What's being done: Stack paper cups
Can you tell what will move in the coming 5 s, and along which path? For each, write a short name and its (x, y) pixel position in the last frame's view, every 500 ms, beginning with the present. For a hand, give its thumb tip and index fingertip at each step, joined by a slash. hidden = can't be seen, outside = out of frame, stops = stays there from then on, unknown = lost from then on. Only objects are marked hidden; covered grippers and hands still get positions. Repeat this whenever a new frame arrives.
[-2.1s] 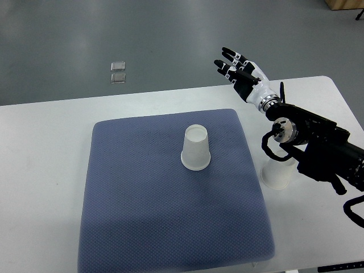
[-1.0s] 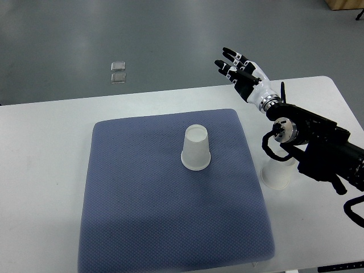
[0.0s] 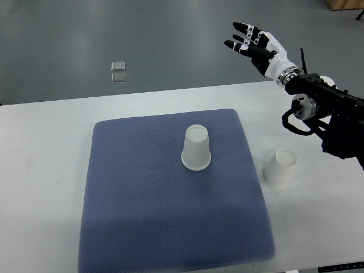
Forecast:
white and black robot hand: (225, 43)/(234, 24) (236, 81)/(229, 53) (275, 148)/(252, 129) (290, 159)/(263, 143) (296, 165)/(269, 149) (296, 171)/(270, 154) (293, 176)/(269, 159) (290, 180)/(267, 162) (284, 181)/(262, 162) (279, 177)/(259, 163) (275, 173)/(260, 161)

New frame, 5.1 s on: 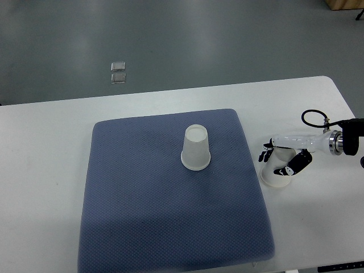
white paper cup: (278, 166) (275, 142) (254, 106) (213, 104) (199, 117) (195, 123) (199, 127) (196, 145) stops
white and black robot hand: (275, 172)/(260, 161) (272, 149)/(257, 138) (252, 113)/(234, 103) (210, 111)/(190, 104) (196, 125)/(175, 118) (192, 131)/(173, 124) (196, 134)/(176, 126) (197, 140)/(172, 130) (195, 126)/(166, 110) (183, 61)/(168, 32) (222, 32)/(224, 9)

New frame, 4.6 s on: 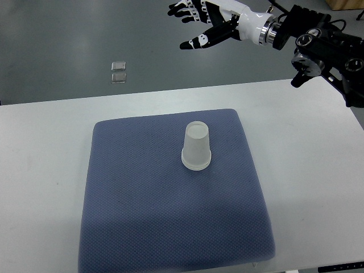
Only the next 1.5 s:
white and black robot hand: (181, 46)/(169, 14) (233, 28)/(239, 8) (238, 38)/(246, 16) (242, 48)/(254, 24)

